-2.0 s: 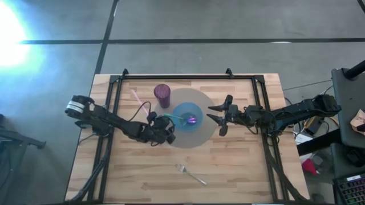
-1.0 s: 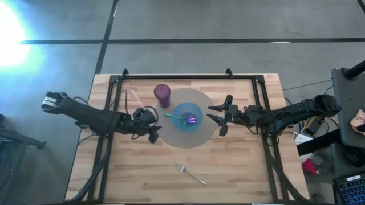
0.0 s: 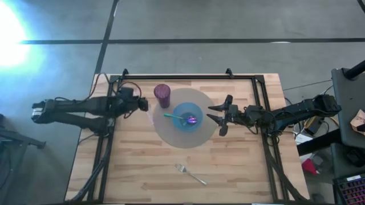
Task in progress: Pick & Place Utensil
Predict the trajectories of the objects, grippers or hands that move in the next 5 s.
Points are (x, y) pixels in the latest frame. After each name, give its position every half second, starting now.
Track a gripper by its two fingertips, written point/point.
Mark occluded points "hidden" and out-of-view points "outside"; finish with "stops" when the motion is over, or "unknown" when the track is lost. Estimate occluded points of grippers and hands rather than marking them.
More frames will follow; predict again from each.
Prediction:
robot's left gripper: (139, 96)/(145, 97) (133, 95)/(139, 93) (136, 101)/(142, 98) (137, 101)/(144, 99) (134, 100)/(140, 97) (137, 103)/(143, 99) (138, 105)/(143, 101) (138, 106)/(143, 103) (138, 106)/(140, 105) (137, 105)/(137, 105) (138, 101)/(138, 101)

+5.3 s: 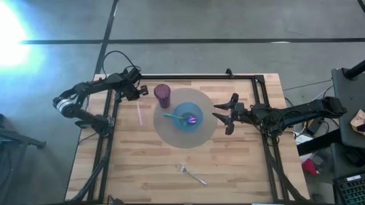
pink straw: (138, 103) (138, 92) (137, 78) (140, 65) (150, 64) (156, 70) (159, 77) (162, 83) (163, 86) stops
robot's left gripper: (138, 99)/(138, 99) (137, 92)/(137, 92) (136, 75)/(136, 75) (138, 60)/(138, 60) (150, 59)/(150, 59) (159, 66)/(159, 66) (162, 75)/(162, 75) (163, 81)/(163, 81) (163, 83)/(163, 83) (166, 85)/(166, 85) (166, 85)/(166, 85)

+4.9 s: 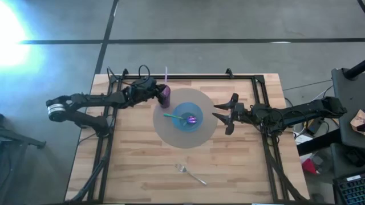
robot's left gripper: (166, 85)/(166, 85) (165, 84)/(167, 86) (163, 81)/(167, 84) (153, 79)/(157, 84) (152, 90)/(154, 97) (154, 107)/(153, 114) (151, 123)/(149, 129) (148, 134)/(146, 141) (151, 145)/(149, 151) (150, 148)/(147, 154) (148, 144)/(145, 150)
robot's right gripper: (212, 113)/(214, 106) (212, 113)/(214, 106) (212, 115)/(213, 108) (213, 121)/(213, 114) (210, 111)/(212, 104) (198, 126)/(199, 119) (189, 156)/(189, 148) (190, 169)/(191, 161) (196, 172)/(197, 165) (191, 179)/(193, 171) (191, 180)/(193, 173)

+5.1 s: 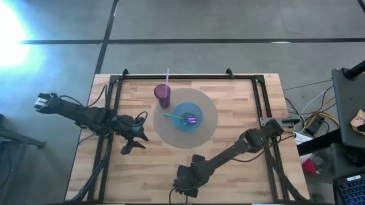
silver fork: (191, 175) (191, 175) (191, 175) (191, 175) (191, 175) (190, 173) (189, 172) (187, 166) (185, 159) (182, 154) (180, 150)
robot's left gripper: (148, 142)/(146, 148) (148, 139)/(145, 146) (147, 138)/(145, 145) (147, 138)/(145, 145) (147, 138)/(145, 145) (146, 139)/(144, 145) (147, 139)/(145, 145) (150, 139)/(148, 145) (153, 141)/(152, 146) (159, 143)/(158, 148) (168, 147)/(168, 152)
robot's right gripper: (191, 180)/(193, 173) (192, 179)/(194, 173) (194, 174)/(195, 171) (196, 172)/(196, 172) (195, 172)/(195, 172) (193, 172)/(193, 172) (192, 171)/(192, 171) (189, 166)/(189, 166) (187, 160)/(187, 160) (185, 152)/(185, 152) (183, 148)/(183, 148)

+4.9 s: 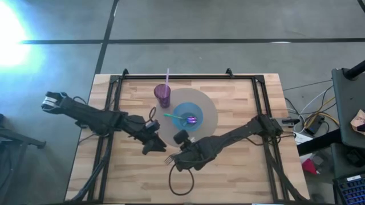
silver fork: (180, 150) (179, 150) (177, 151) (176, 150) (176, 150) (176, 150) (175, 149) (179, 142) (182, 140) (183, 141) (178, 143)
robot's left gripper: (166, 147)/(166, 151) (173, 149)/(173, 153) (174, 153)/(175, 157) (175, 156)/(175, 158) (175, 157)/(175, 157) (175, 156)/(175, 156) (175, 153)/(175, 153) (179, 146)/(179, 146) (182, 145)/(182, 145) (183, 146)/(183, 146) (180, 147)/(180, 147)
robot's right gripper: (183, 148)/(183, 148) (182, 147)/(182, 147) (179, 146)/(179, 146) (178, 146)/(178, 146) (180, 147)/(179, 147) (181, 149)/(177, 145) (183, 145)/(180, 139) (199, 138)/(198, 131) (206, 138)/(207, 132) (200, 145)/(201, 139) (191, 150)/(191, 144)

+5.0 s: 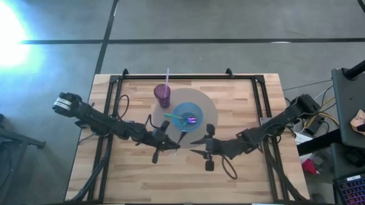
silver fork: (178, 143) (178, 143) (178, 143) (178, 142) (178, 142) (177, 143) (178, 143) (185, 128) (193, 112) (195, 108) (197, 113)
robot's left gripper: (180, 147)/(180, 147) (180, 147)/(180, 147) (180, 146)/(180, 146) (180, 146)/(180, 146) (180, 146)/(180, 146) (180, 146)/(180, 146) (180, 144)/(179, 148) (174, 138)/(173, 146) (166, 135)/(164, 142) stops
robot's right gripper: (191, 150)/(191, 144) (187, 144)/(188, 137) (185, 141)/(186, 133) (180, 143)/(181, 135) (178, 139)/(179, 134) (178, 138)/(178, 138) (178, 139)/(178, 139) (184, 130)/(184, 130) (191, 106)/(191, 106) (195, 100)/(195, 100) (201, 102)/(201, 102)

